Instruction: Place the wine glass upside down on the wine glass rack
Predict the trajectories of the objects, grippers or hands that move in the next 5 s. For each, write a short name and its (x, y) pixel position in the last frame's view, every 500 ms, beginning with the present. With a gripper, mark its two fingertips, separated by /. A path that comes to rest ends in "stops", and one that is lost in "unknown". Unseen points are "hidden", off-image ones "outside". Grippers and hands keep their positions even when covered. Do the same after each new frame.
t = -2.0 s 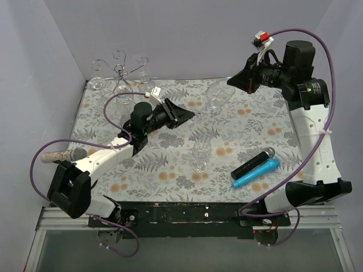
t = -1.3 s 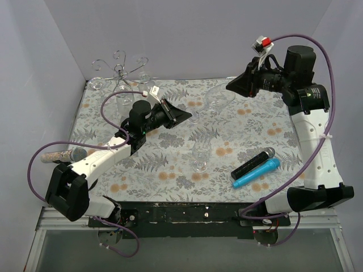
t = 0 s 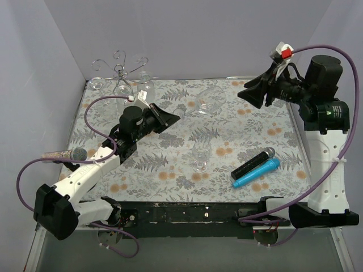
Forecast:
clear wine glass: (202, 104) (194, 108) (186, 109) (175, 108) (167, 107) (161, 110) (157, 115) (157, 120) (157, 126) (160, 131) (164, 134)
robot's left gripper: (178, 118)/(179, 117) (170, 120)/(171, 120) (159, 120)/(160, 120) (148, 118)/(149, 117) (137, 113)/(138, 113) (128, 113)/(130, 113) (123, 110)/(125, 110) (123, 110)/(124, 111) (125, 113)/(127, 114) (129, 115)/(130, 116) (137, 117)/(139, 118)
robot's right gripper: (237, 93)/(244, 84) (247, 98)/(254, 88) (246, 110)/(253, 98) (245, 113)/(252, 102) (245, 113)/(252, 102) (245, 109)/(251, 99) (242, 105)/(248, 97) (241, 102)/(245, 94) (233, 102)/(237, 94) (227, 100)/(230, 94) (226, 98)/(230, 91)

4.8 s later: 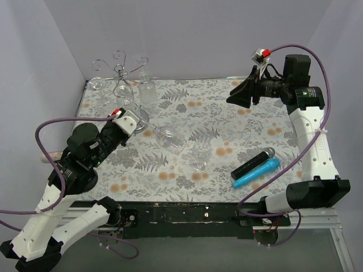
clear wine glass: (162, 133) (166, 136) (168, 137) (164, 133) (162, 130) (163, 130) (164, 132) (166, 134) (171, 133) (175, 133) (187, 125)
robot's left gripper: (134, 116)/(135, 117) (143, 118)/(144, 119) (150, 117)/(151, 119) (157, 116)/(157, 118) (157, 116)/(158, 117) (163, 117)/(164, 118) (165, 119)/(166, 120) (167, 121)/(167, 122) (166, 120)/(168, 125) (164, 118)/(173, 136) (156, 118)/(174, 138)
robot's right gripper: (226, 99)/(230, 92) (225, 96)/(228, 90) (219, 97)/(222, 91) (207, 104)/(208, 101) (192, 108)/(192, 107) (178, 111)/(179, 111) (171, 117)/(173, 117) (169, 116)/(170, 116) (169, 118)/(169, 118) (177, 117)/(177, 117) (193, 108)/(193, 108)

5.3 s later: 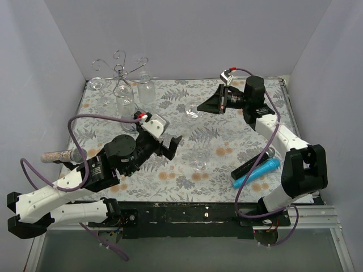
robot's left gripper: (159, 119)/(182, 135) (166, 111)/(188, 117) (169, 106)/(184, 104) (170, 108)/(182, 104) (172, 110)/(184, 106) (177, 110)/(189, 107) (182, 112)/(193, 106) (190, 112)/(195, 108) (194, 111)/(196, 109) (194, 111)/(195, 110) (190, 112)/(191, 111)

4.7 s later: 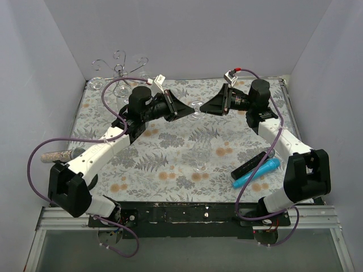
clear wine glass: (193, 121) (189, 124) (185, 119) (181, 107) (176, 89) (169, 78) (162, 68) (153, 61) (143, 55) (127, 53) (111, 52)
robot's left gripper: (193, 111)/(194, 110) (188, 114)/(188, 114) (184, 112)/(185, 111) (181, 96)/(182, 95) (178, 76)/(179, 76) (175, 62)/(176, 62) (167, 56)/(168, 55) (158, 51)/(159, 51) (149, 45)/(151, 45) (133, 39)/(134, 39) (119, 38)/(121, 37)
robot's right gripper: (200, 107)/(200, 110) (208, 107)/(210, 106) (235, 100)/(237, 95) (235, 117)/(239, 112) (238, 124)/(242, 118) stops

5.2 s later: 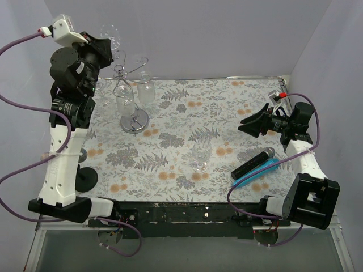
clear wine glass: (104, 51) (85, 66) (72, 79) (81, 82) (89, 82) (94, 83) (97, 83) (96, 79) (96, 79) (100, 78) (103, 76)
robot's left gripper: (105, 40)/(107, 39) (66, 55)/(67, 54) (70, 69)/(71, 67) (80, 70)/(80, 68) (87, 70)/(87, 68) (92, 70)/(92, 69) (94, 69)/(94, 68) (91, 65)/(92, 64) (93, 65)/(93, 64) (97, 65)/(98, 64) (100, 61)/(100, 60)

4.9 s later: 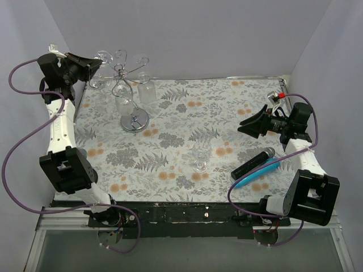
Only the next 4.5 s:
robot's left gripper: (100, 62)/(100, 61) (98, 59)/(98, 58) (93, 58)/(94, 57) (92, 62)/(92, 61) (92, 67)/(93, 66) (90, 68)/(91, 65) (87, 68)/(87, 63) (76, 70)/(80, 58) (72, 79)/(81, 62) (86, 81)/(98, 67)

